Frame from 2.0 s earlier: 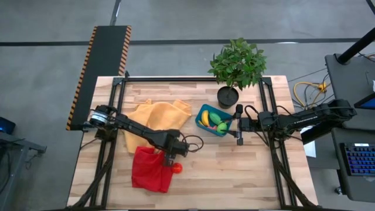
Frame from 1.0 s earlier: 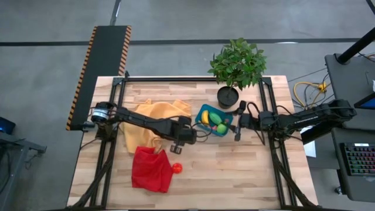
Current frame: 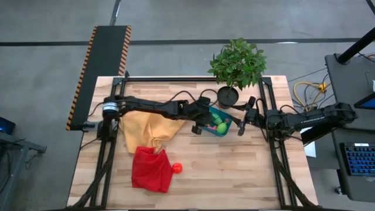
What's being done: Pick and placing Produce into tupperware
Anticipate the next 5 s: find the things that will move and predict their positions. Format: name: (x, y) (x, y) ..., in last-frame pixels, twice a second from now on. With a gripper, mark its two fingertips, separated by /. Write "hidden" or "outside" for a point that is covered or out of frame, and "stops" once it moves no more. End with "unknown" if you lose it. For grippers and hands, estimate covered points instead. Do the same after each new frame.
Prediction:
robot's left gripper: (212, 114)/(210, 119) (212, 114)/(210, 119) (212, 117)/(210, 121) (213, 115)/(210, 123) (202, 111)/(199, 120) (196, 119)/(195, 130) (186, 146)/(186, 160) (179, 160)/(181, 175) (176, 160)/(179, 173) stops
robot's right gripper: (227, 114)/(230, 107) (227, 115)/(229, 107) (227, 115)/(229, 108) (227, 115)/(229, 108) (227, 116)/(229, 108) (226, 116)/(229, 109) (226, 119)/(228, 111) stops

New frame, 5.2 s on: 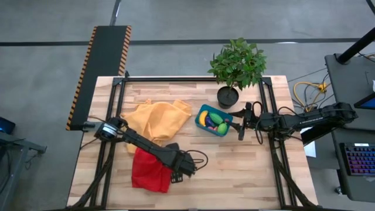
robot's left gripper: (176, 159)/(177, 172) (176, 160)/(177, 169) (178, 160)/(178, 170) (185, 154)/(184, 164) (200, 136)/(198, 145) (207, 113)/(205, 122) (209, 110)/(207, 118) (213, 109)/(210, 120) (226, 110)/(222, 122) (216, 104)/(216, 107) (190, 100)/(190, 100)
robot's right gripper: (226, 121)/(228, 114) (226, 121)/(228, 114) (226, 121)/(228, 115) (226, 121)/(228, 114) (227, 118)/(229, 111) (231, 114)/(233, 106) (232, 112)/(234, 105) (232, 111)/(235, 103) (233, 111)/(235, 103) (236, 128)/(235, 119) (242, 130)/(242, 130)

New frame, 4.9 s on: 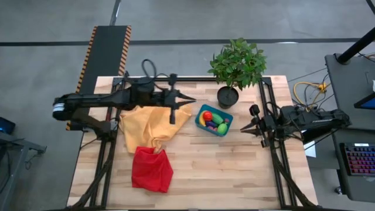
robot's left gripper: (195, 99)/(195, 99) (178, 99)/(178, 99) (176, 100)/(176, 101) (179, 112)/(179, 112) (171, 110)/(171, 110) (155, 110)/(155, 110) (147, 115)/(147, 115) (148, 119)/(148, 119) stops
robot's right gripper: (241, 131)/(240, 129) (241, 125)/(241, 125) (236, 122)/(236, 122) (236, 120)/(236, 120) (236, 119)/(236, 119) (236, 116)/(236, 116) (236, 116)/(236, 116) (236, 116)/(236, 116) (236, 119)/(236, 119) stops

